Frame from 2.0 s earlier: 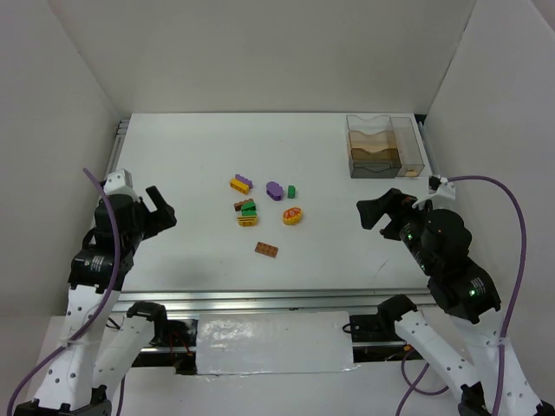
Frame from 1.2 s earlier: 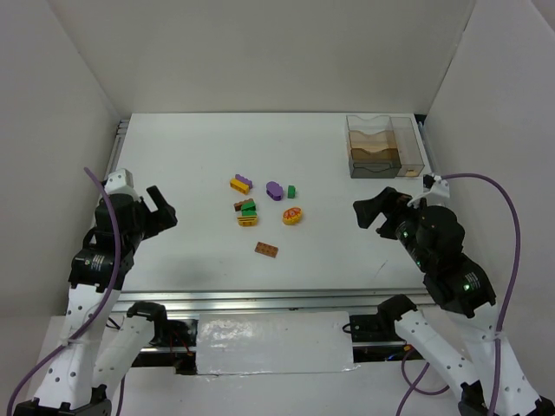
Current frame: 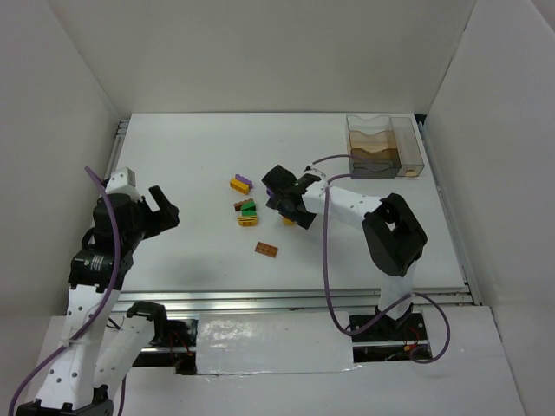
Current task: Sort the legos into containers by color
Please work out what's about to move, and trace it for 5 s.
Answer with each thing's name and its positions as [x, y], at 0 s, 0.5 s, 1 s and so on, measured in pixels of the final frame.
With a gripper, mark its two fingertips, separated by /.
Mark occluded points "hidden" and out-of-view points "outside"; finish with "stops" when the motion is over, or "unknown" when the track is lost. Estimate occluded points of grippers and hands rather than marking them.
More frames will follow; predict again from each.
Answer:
yellow oval lego with orange pattern: [292, 216] [292, 216] hidden hidden hidden [408, 138] [406, 143] [408, 155] stops
robot's left gripper: [145, 218]/[175, 208] [146, 217]/[176, 207] [148, 217]/[178, 208] [149, 217]/[179, 208] [154, 217]/[184, 209] [158, 217]/[188, 211] [158, 217]/[188, 211] [157, 217]/[188, 211] [150, 220]/[181, 211] stops
robot's right gripper: [279, 208]/[302, 222] [285, 216]/[303, 227] [295, 217]/[306, 224] [351, 164]/[364, 172] [403, 123]/[415, 131] [405, 134]/[416, 141] [402, 140]/[413, 147] [395, 137]/[415, 149] [271, 156]/[300, 157] [239, 207]/[267, 207] [238, 220]/[264, 219]

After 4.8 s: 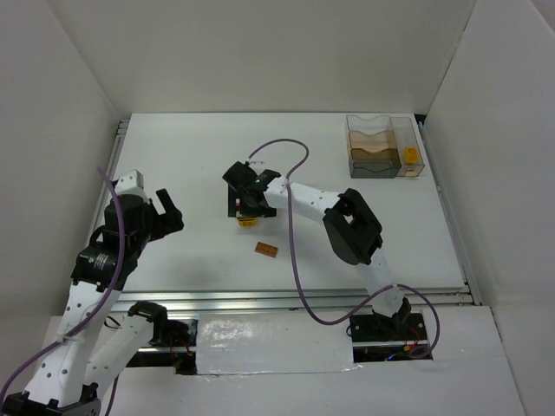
yellow lego with black stripes: [247, 220] [249, 221] [249, 221] [251, 223] [262, 215] [277, 210] [286, 211] [281, 211] [279, 209] [276, 213] [277, 236]
robot's left gripper: [148, 221]/[179, 212] [150, 221]/[181, 212] [151, 220]/[182, 211] [152, 220]/[183, 212] [172, 216]/[200, 213] [248, 222]/[262, 231] [268, 214]/[284, 224] [278, 209]/[292, 218] [283, 210]/[290, 214] [281, 212]/[288, 218] [282, 233]/[285, 244]
robot's right gripper: [237, 216]/[264, 216] [236, 218]/[261, 217] [240, 217]/[261, 213] [243, 217]/[258, 213] [259, 216]/[276, 218] [282, 197]/[295, 210] [294, 201]/[305, 215] [289, 203]/[302, 217] [287, 199]/[300, 213] [273, 205]/[297, 217] [281, 236]/[301, 218]

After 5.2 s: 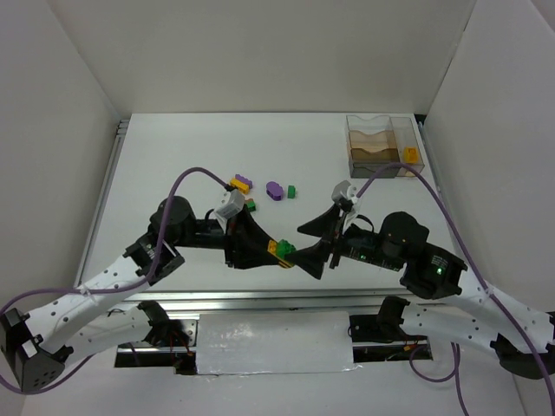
yellow lego with black stripes: [279, 255] [275, 259] [277, 263] [277, 263] [267, 255] [224, 220] [206, 229] [211, 232] [215, 232] [232, 232] [259, 244]
green lego brick: [285, 250] [282, 257] [284, 260] [286, 252] [296, 234] hidden hidden [379, 164] stops
robot's left gripper: [279, 247]/[278, 260] [278, 255]/[275, 268] [278, 258]/[276, 270] [279, 253]/[278, 266] [276, 252]/[276, 264] [210, 222]/[222, 227] [202, 227]/[214, 232] [205, 230]/[217, 235] [206, 230]/[218, 236] [232, 229]/[239, 237] [256, 239]/[256, 249]
robot's right gripper: [283, 254]/[295, 229] [276, 272]/[279, 255] [282, 269]/[286, 253] [285, 261]/[287, 250] [296, 226]/[300, 217] [369, 163]/[377, 168] [379, 161]/[387, 166] [379, 156]/[386, 162] [372, 152]/[386, 163] [272, 208]/[280, 197] [278, 259]/[270, 237]

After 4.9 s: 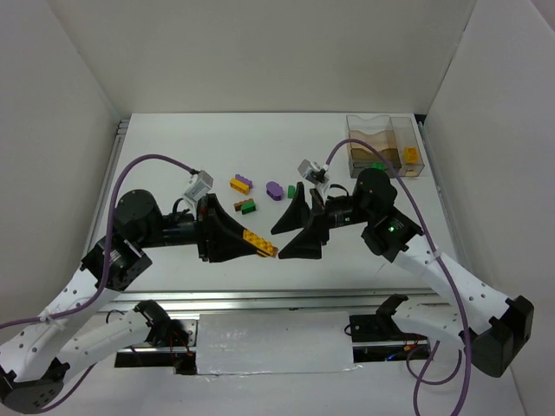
yellow lego with black stripes: [259, 244] [259, 244] [257, 245] [266, 214] hidden hidden hidden [401, 146] stops
robot's left gripper: [255, 238]/[256, 249] [257, 241]/[258, 251] [256, 242]/[256, 253] [230, 207]/[250, 221] [188, 224]/[219, 227] [189, 226]/[220, 231] [191, 225]/[221, 231] [192, 225]/[223, 232] [173, 222]/[206, 221] [184, 213]/[212, 201] [226, 188]/[248, 174]
robot's right gripper: [278, 254]/[271, 232] [262, 262]/[255, 243] [256, 259]/[253, 248] [267, 222]/[270, 217] [371, 132]/[380, 136] [404, 124]/[412, 128] [404, 136]/[413, 139] [398, 135]/[417, 142] [341, 120]/[362, 128] [295, 173]/[321, 178] [317, 199]/[341, 205]

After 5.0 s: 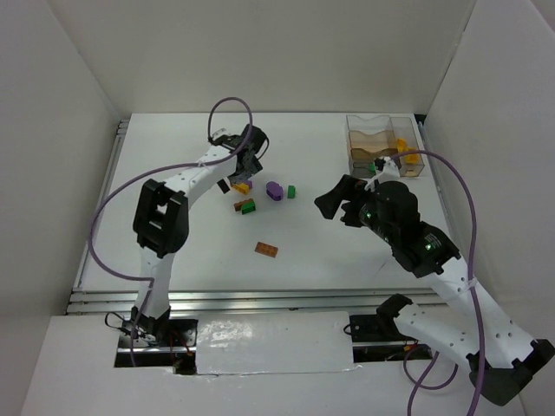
plain yellow lego brick: [239, 186] [239, 186] [239, 183] hidden [286, 212] [292, 216] [295, 225] [299, 255] [299, 257] [298, 257] [296, 253]
purple studded lego brick: [244, 181] [244, 181] hidden hidden [291, 220] [293, 227] [299, 234] [309, 259] [308, 261] [308, 260] [309, 255]
robot's left gripper: [226, 188]/[248, 174] [230, 193]/[248, 180] [233, 185]/[245, 179] [256, 172]/[271, 178] [286, 217]/[295, 234] [287, 218]/[296, 235] [284, 227]/[295, 261] [287, 250]/[287, 284] [299, 263]/[300, 277] [301, 261]/[302, 275] [298, 258]/[298, 273]
robot's right gripper: [317, 200]/[341, 205] [317, 215]/[341, 218] [314, 217]/[338, 219] [322, 205]/[339, 211] [291, 210]/[305, 214] [285, 219]/[293, 220] [295, 224]/[302, 219] [299, 264]/[298, 252] [298, 264]/[297, 252] [297, 275]/[293, 246] [300, 266]/[298, 254]

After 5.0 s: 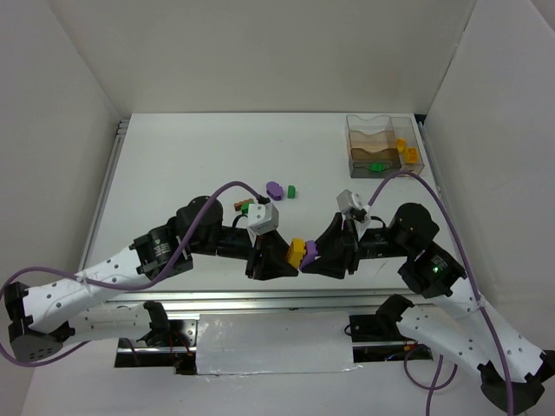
plain yellow lego brick: [296, 253] [288, 246] [261, 229] [230, 228] [225, 233] [224, 232] [225, 232] [235, 235] [254, 243] [260, 247] [259, 247]
purple studded lego brick: [309, 255] [307, 246] [309, 225] hidden hidden hidden [377, 149] stops
robot's left gripper: [298, 258]/[298, 273] [291, 254]/[292, 268] [263, 222]/[273, 232] [216, 240]/[227, 247] [220, 242]/[231, 249] [220, 241]/[232, 248] [221, 241]/[232, 247] [223, 237]/[234, 243] [257, 252]/[260, 262] [263, 258]/[264, 269] [263, 258]/[263, 268]
robot's right gripper: [300, 266]/[298, 254] [299, 262]/[298, 251] [311, 197]/[320, 194] [363, 140]/[372, 144] [369, 129]/[377, 133] [371, 135]/[378, 139] [370, 136]/[386, 145] [331, 135]/[354, 143] [275, 210]/[283, 201] [276, 260]/[270, 237] [253, 250]/[253, 244]

